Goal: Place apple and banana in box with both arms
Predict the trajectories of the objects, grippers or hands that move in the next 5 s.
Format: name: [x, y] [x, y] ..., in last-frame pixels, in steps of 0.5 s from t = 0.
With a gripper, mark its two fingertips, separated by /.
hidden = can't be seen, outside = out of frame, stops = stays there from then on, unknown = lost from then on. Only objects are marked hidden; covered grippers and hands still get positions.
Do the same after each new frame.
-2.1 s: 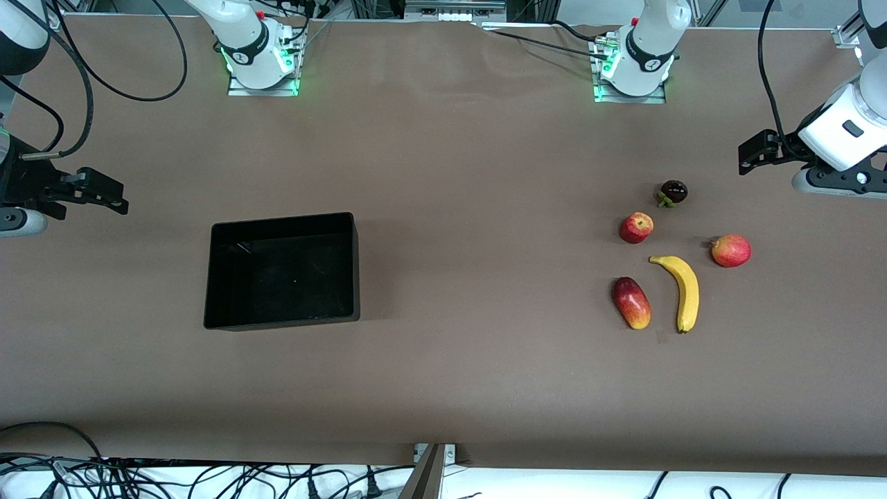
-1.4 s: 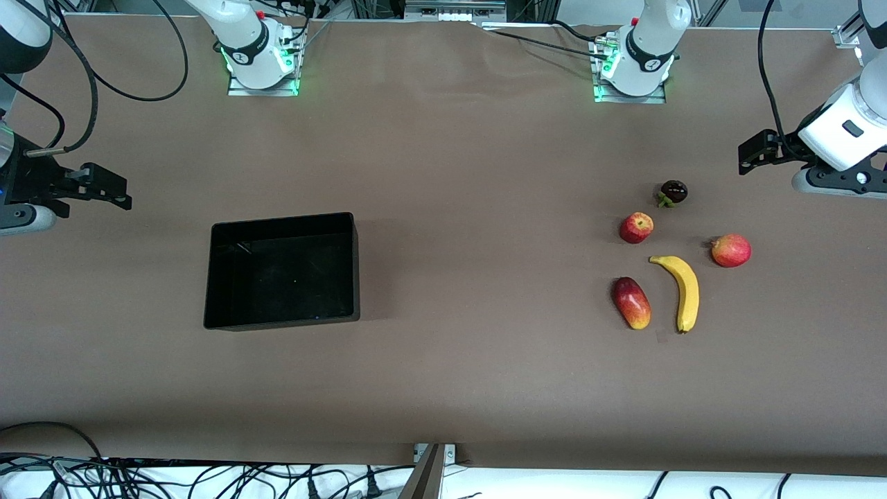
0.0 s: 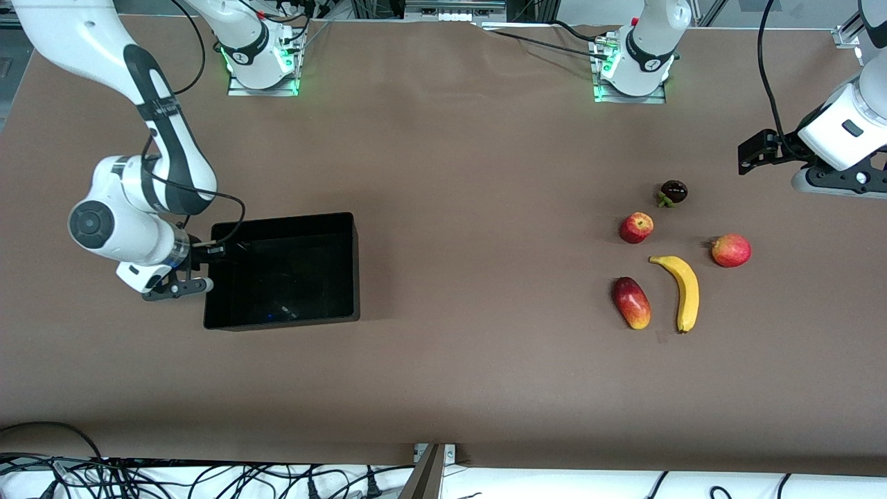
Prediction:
black box: [283, 272] [285, 271] [332, 263] [409, 251] [500, 237] [527, 234] stops
robot's left gripper: [742, 170]/[798, 175] [740, 170]/[797, 175] [740, 170]/[797, 174] [740, 169]/[797, 174] [740, 169]/[797, 174] [741, 170]/[798, 175] [741, 171]/[797, 176] [690, 215]/[736, 220] [633, 242]/[670, 247] [621, 230]/[657, 235] [625, 223]/[652, 227]
robot's right gripper: [198, 266]/[234, 260] [216, 266]/[230, 264] [241, 269]/[242, 269] [337, 242]/[338, 242] [429, 221]/[430, 221] [455, 222]/[456, 222] [457, 223]/[469, 222] [404, 233]/[446, 233] [235, 213]/[286, 215] [151, 178]/[202, 177] [132, 178]/[183, 176]

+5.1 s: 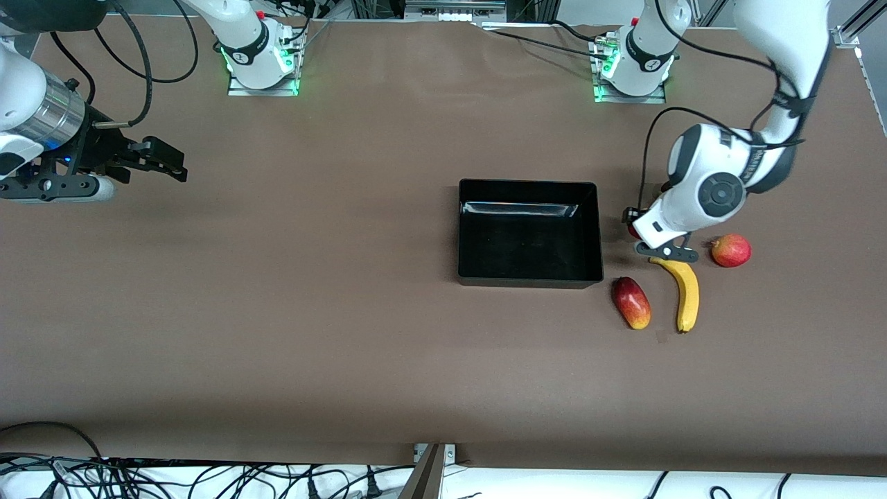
red apple: [639, 226] [607, 223] hidden hidden [554, 219] [554, 219] [554, 219] [554, 219] hidden hidden hidden
yellow banana: [682, 290] [682, 290] [682, 290] [682, 290] [682, 290] [682, 290] [682, 290] [659, 281] [605, 261] [551, 241] [513, 227]
robot's left gripper: [629, 222]/[656, 227] [598, 221]/[629, 222] [548, 218]/[576, 217] [539, 217]/[570, 216] [560, 222]/[600, 218] [669, 259]/[713, 256] [675, 286]/[712, 292] [680, 292]/[693, 295] [676, 276]/[690, 281] [563, 240]/[577, 245] [510, 230]/[524, 234]
robot's right gripper: [131, 178]/[182, 177] [120, 179]/[173, 179] [120, 183]/[173, 183] [119, 183]/[172, 184] [117, 187]/[171, 187] [116, 192]/[170, 192] [118, 201]/[171, 201] [118, 205]/[172, 205] [118, 206]/[171, 206] [109, 213]/[162, 214] [104, 214]/[157, 216]

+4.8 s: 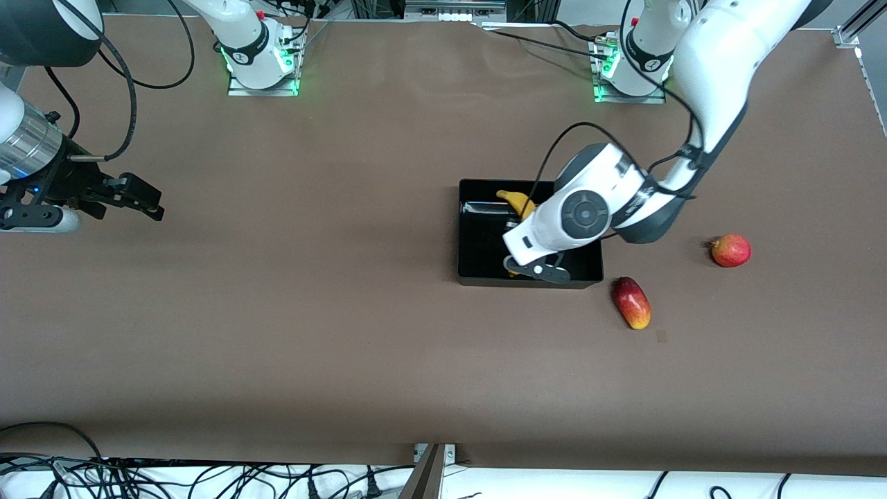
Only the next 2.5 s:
robot's left gripper: [522, 233]/[535, 237] [504, 233]/[516, 236] [507, 240]/[534, 247] [568, 220]/[615, 224] [652, 199]/[705, 204] [734, 184]/[790, 192]

